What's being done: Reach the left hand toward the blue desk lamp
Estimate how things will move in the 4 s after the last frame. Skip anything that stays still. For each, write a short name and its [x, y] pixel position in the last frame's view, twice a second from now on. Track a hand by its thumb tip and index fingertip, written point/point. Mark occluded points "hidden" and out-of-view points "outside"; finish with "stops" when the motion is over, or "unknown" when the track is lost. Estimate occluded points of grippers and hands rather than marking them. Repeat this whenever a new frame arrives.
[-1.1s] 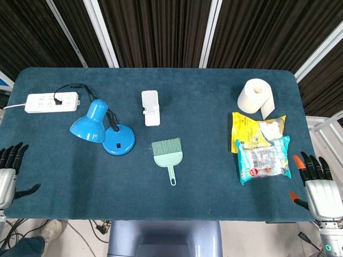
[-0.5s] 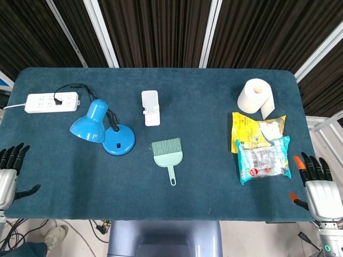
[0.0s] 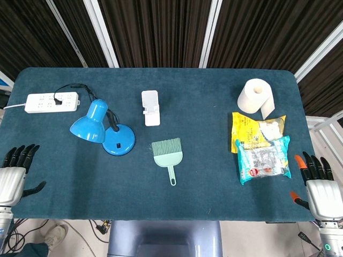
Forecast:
left robot hand: [46, 182]/[39, 146] [66, 169]/[71, 144] [87, 162]/[96, 143] [105, 160]/[114, 143] [108, 161]/[118, 145] [110, 162]/[119, 146] [111, 163]/[120, 146] [100, 174]/[106, 152] [80, 190]/[85, 160]

